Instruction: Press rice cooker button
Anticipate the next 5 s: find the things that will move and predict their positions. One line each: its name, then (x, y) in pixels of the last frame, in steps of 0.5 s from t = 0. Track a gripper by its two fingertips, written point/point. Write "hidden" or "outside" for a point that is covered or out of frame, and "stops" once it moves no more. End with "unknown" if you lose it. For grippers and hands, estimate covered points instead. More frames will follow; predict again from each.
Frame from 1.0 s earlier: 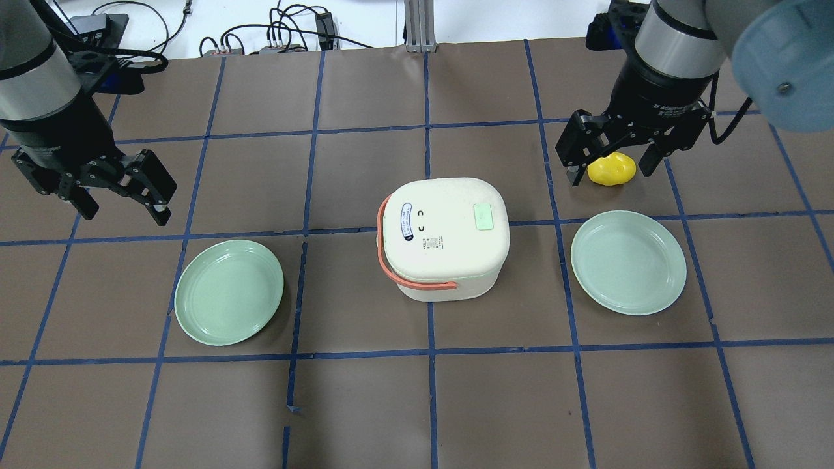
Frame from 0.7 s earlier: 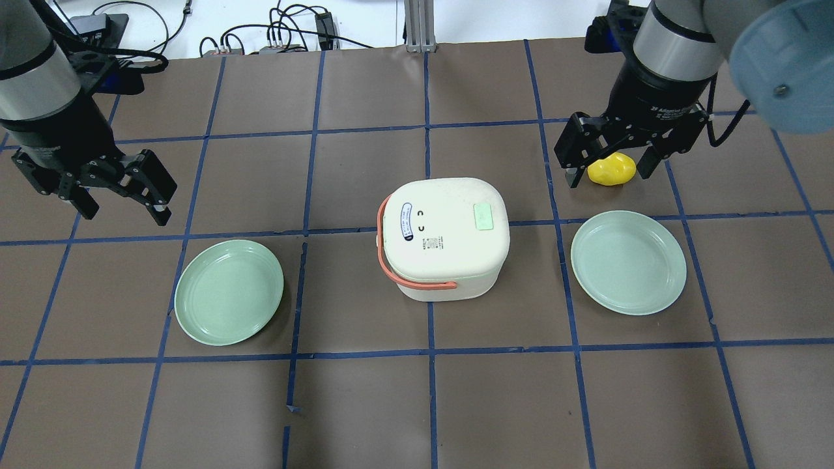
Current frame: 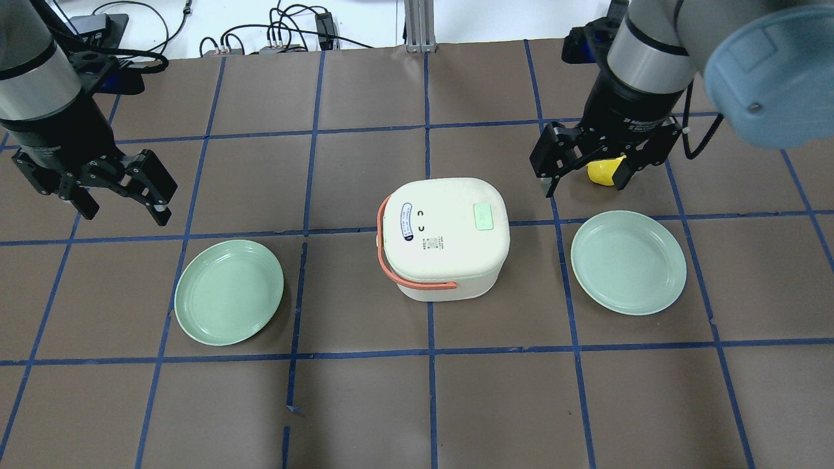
robot's right gripper: (548, 190)/(613, 183) (485, 215)/(536, 211) (493, 224)/(498, 223) (489, 215)/(489, 215) (487, 210)/(488, 210) (486, 211)/(486, 210) (485, 210)/(485, 210) (486, 206)/(486, 206) (495, 162)/(518, 159) (524, 143)/(589, 140) (566, 147)/(636, 144)

